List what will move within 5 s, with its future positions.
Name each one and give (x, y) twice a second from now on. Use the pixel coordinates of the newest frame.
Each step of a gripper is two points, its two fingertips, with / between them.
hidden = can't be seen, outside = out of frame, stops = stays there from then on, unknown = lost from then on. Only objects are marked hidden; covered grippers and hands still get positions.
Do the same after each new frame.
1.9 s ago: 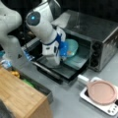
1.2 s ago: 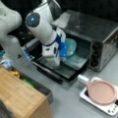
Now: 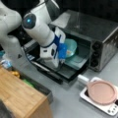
mint green bowl: (67, 48) (66, 48) (65, 48) (64, 49) (64, 52) (63, 54) (65, 56) (68, 61) (71, 66) (74, 72) (76, 78)
small orange carrot: (68, 52) (66, 52) (64, 52) (62, 54) (61, 56) (60, 57) (61, 59) (63, 64) (66, 70) (68, 76) (71, 83)
gripper: (63, 55)/(63, 55) (61, 55)/(62, 54) (60, 55)/(60, 54) (58, 56)/(58, 55) (57, 58)/(57, 58) (56, 60)/(56, 59) (57, 62)/(57, 61) (59, 67)/(59, 67) (61, 72)/(61, 72) (63, 81)/(64, 80) (65, 86)/(65, 85)

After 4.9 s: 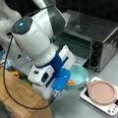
mint green bowl: (76, 77) (78, 80) (81, 83) (83, 89) (85, 95) (88, 101) (91, 109) (91, 113) (91, 115) (90, 116) hidden
small orange carrot: (70, 82) (73, 85) (76, 89) (78, 96) (81, 103) (83, 109) hidden hidden hidden hidden hidden
gripper: (64, 85)/(65, 85) (66, 88)/(67, 88) (69, 92)/(70, 91) (70, 99)/(70, 98) (72, 104)/(72, 103) (75, 114)/(76, 113) outside outside outside outside outside

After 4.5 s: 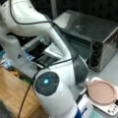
mint green bowl: (90, 116) hidden hidden hidden hidden hidden hidden hidden hidden (85, 116) (85, 116)
gripper: outside outside outside outside outside outside outside outside outside outside/(81, 115) (70, 116)/(84, 99)

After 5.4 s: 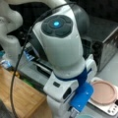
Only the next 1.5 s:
gripper: (71, 108)/(85, 91) (71, 101)/(84, 84) (66, 92)/(79, 76) (59, 79)/(71, 66)

